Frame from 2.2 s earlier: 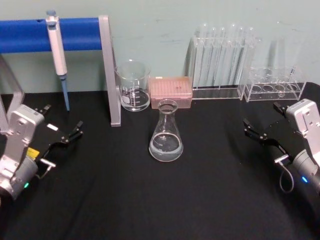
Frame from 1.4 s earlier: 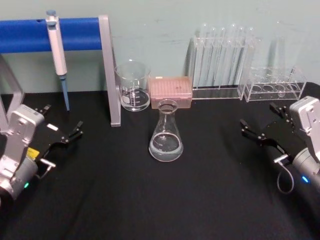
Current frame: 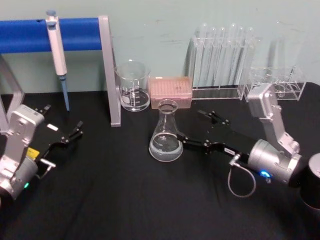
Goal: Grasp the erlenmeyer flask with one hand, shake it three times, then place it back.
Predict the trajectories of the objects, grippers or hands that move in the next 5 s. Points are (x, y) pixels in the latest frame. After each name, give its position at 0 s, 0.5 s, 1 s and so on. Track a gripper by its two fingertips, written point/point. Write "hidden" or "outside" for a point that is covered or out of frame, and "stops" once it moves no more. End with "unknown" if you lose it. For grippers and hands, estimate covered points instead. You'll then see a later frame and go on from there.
glass Erlenmeyer flask: (166, 134) (166, 134) (166, 134) (166, 134) (166, 134) (167, 132) (174, 124) (193, 109) (204, 110) (203, 111) (188, 118)
robot's right gripper: (181, 135)/(201, 115) (165, 128)/(185, 107) (157, 125)/(176, 105) (154, 124)/(174, 104) (156, 122)/(171, 106) (159, 118)/(169, 109) (166, 107)/(176, 98) (191, 89)/(202, 80) (203, 92)/(215, 83) (201, 92)/(213, 83) (185, 98)/(196, 88)

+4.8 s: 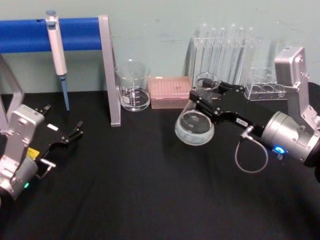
glass Erlenmeyer flask: (198, 113) (172, 127) (158, 135) (153, 139) (148, 143) (169, 117) (196, 101) (213, 94) (202, 99) (173, 116) (152, 140)
robot's right gripper: (194, 94)/(205, 85) (166, 108)/(176, 97) (142, 129)/(150, 115) (131, 146)/(138, 130) (134, 136)/(142, 121) (166, 96)/(176, 86) (193, 81)/(205, 73) (212, 73)/(226, 67) (200, 78)/(212, 72) (165, 99)/(176, 88) (142, 127)/(150, 113)

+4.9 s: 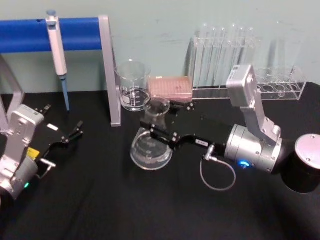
glass Erlenmeyer flask: (153, 137) (148, 151) (143, 165) (161, 130) (180, 105) (201, 97) (211, 94) (212, 94) (209, 94) (194, 102) (183, 113)
robot's right gripper: (145, 121)/(154, 107) (136, 147)/(142, 130) (136, 152)/(141, 134) (151, 110)/(160, 97) (179, 84)/(191, 75) (199, 77)/(212, 70) (209, 74)/(222, 69) (208, 74)/(222, 69) (205, 75)/(218, 69) (189, 83)/(201, 76) (177, 96)/(187, 86)

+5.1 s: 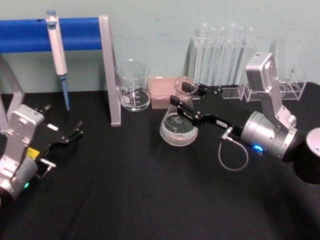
glass Erlenmeyer flask: (181, 115) (182, 121) (185, 127) (186, 134) (188, 140) (189, 143) stops
robot's right gripper: (175, 99)/(185, 88) (177, 105)/(186, 94) (180, 111)/(189, 100) (180, 120)/(188, 109) (181, 126)/(189, 116) (183, 129)/(191, 119) (184, 130)/(193, 120) (184, 131)/(193, 120) (180, 136)/(197, 116) (181, 136)/(199, 115) (194, 144)/(211, 121)

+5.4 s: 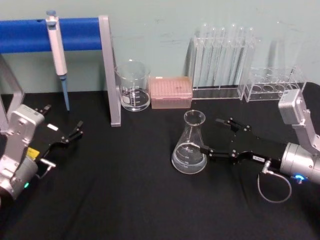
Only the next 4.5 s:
robot's right gripper: (203, 147)/(219, 123) (212, 143)/(227, 119) (222, 116)/(241, 96) (226, 99)/(252, 88) (224, 114)/(251, 106) (224, 118)/(251, 110) stops

